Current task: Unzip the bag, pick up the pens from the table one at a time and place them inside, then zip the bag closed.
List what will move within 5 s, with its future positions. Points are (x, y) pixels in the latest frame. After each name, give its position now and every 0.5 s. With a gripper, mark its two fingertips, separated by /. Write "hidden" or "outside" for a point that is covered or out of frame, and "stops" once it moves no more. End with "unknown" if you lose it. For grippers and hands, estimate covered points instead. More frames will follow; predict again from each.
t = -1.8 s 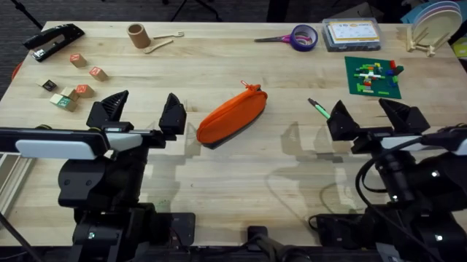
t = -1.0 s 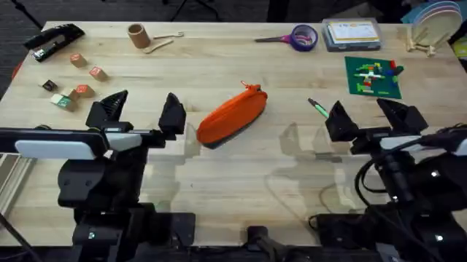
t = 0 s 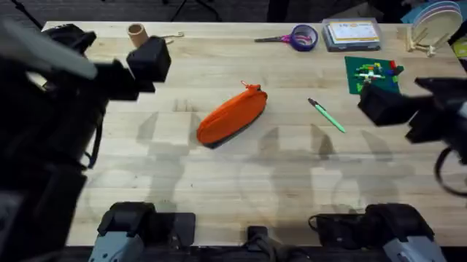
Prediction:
robot's left gripper: (94, 32)/(149, 33) (103, 11)/(157, 13) (152, 51)/(194, 60) (174, 86)/(209, 106) (180, 92)/(212, 117) (181, 102)/(212, 126) (173, 109)/(206, 131) (174, 109)/(204, 128) (195, 114)/(220, 132) (200, 114)/(221, 129) (211, 122)/(211, 122)
robot's right gripper: (369, 81)/(418, 78) (376, 60)/(428, 58) (373, 64)/(423, 62) (372, 66)/(423, 60) (372, 67)/(424, 59) stops

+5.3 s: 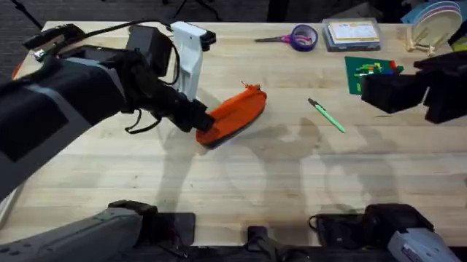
robot's right gripper: (365, 73)/(416, 61) (345, 60)/(384, 49) (308, 56)/(341, 45) (283, 72)/(312, 56) (270, 64)/(300, 51) (239, 77)/(268, 62) (232, 84)/(259, 71) (230, 91)/(254, 79) (235, 92)/(253, 83) (244, 88)/(249, 86) (247, 86)/(247, 86)

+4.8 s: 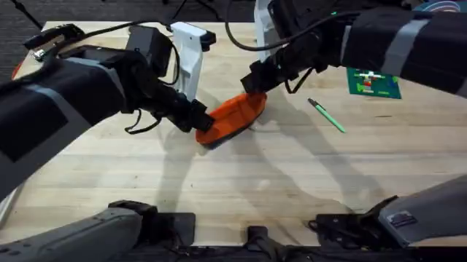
robot's right gripper: (247, 87)/(247, 87) (247, 81)/(247, 81) (245, 78)/(246, 78) (245, 79)/(245, 79) (224, 90)/(224, 90) (226, 86)/(251, 73) (229, 85)/(254, 72) (235, 88)/(261, 73) (236, 91)/(259, 78) (243, 92)/(254, 86) (250, 89)/(250, 89)

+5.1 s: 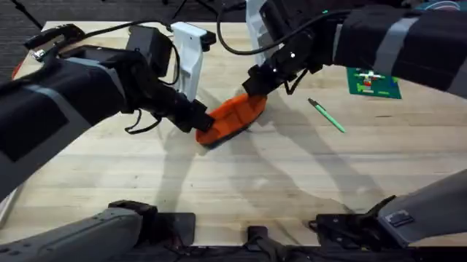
robot's left gripper: (211, 122)/(211, 122) (211, 123)/(211, 123) (211, 123)/(211, 123) (210, 122)/(210, 122) (210, 122)/(210, 122) (210, 124)/(210, 124) (210, 124)/(210, 124) (208, 122)/(212, 125) (199, 116)/(222, 132) (187, 109)/(214, 127) (176, 105)/(205, 123)
robot's right gripper: (250, 89)/(250, 89) (248, 87)/(248, 87) (230, 93)/(230, 93) (212, 98)/(212, 98) (206, 103)/(206, 103) (207, 102)/(234, 85) (214, 100)/(243, 81) (229, 84)/(259, 64) (233, 78)/(262, 55) (236, 73)/(262, 41) (246, 79)/(251, 33)

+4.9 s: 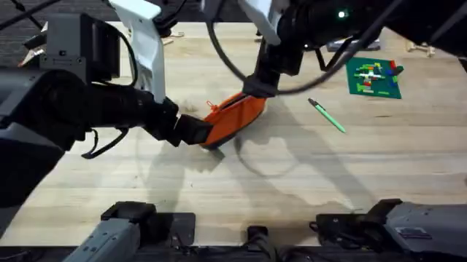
robot's left gripper: (178, 105)/(207, 123) (175, 105)/(205, 123) (175, 105)/(205, 123) (175, 105)/(205, 123) (175, 105)/(205, 123) (175, 105)/(205, 124) (171, 110)/(199, 130) (145, 105)/(181, 123) (151, 110)/(188, 134) (168, 114)/(200, 145) (167, 114)/(200, 145)
robot's right gripper: (243, 78)/(255, 34) (243, 83)/(243, 36) (249, 73)/(249, 73) (243, 88)/(243, 88) (241, 97)/(241, 97) (239, 96)/(239, 96) (241, 95)/(241, 94) (240, 96)/(240, 96) (239, 95)/(239, 95) (238, 96)/(238, 96) (235, 103)/(235, 103)

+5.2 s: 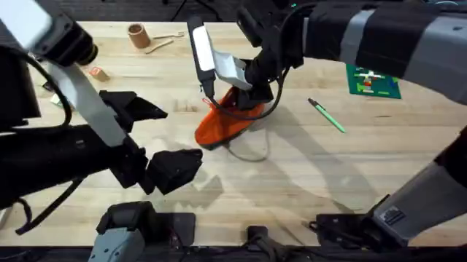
robot's right gripper: (234, 104)/(234, 104) (236, 120)/(229, 90) (237, 121)/(230, 91) (241, 118)/(237, 83) (250, 113)/(255, 77) (299, 84)/(318, 51) (339, 73)/(368, 47) (346, 94)/(374, 76) (335, 103)/(361, 88) (327, 109)/(349, 97) (315, 115)/(335, 102)

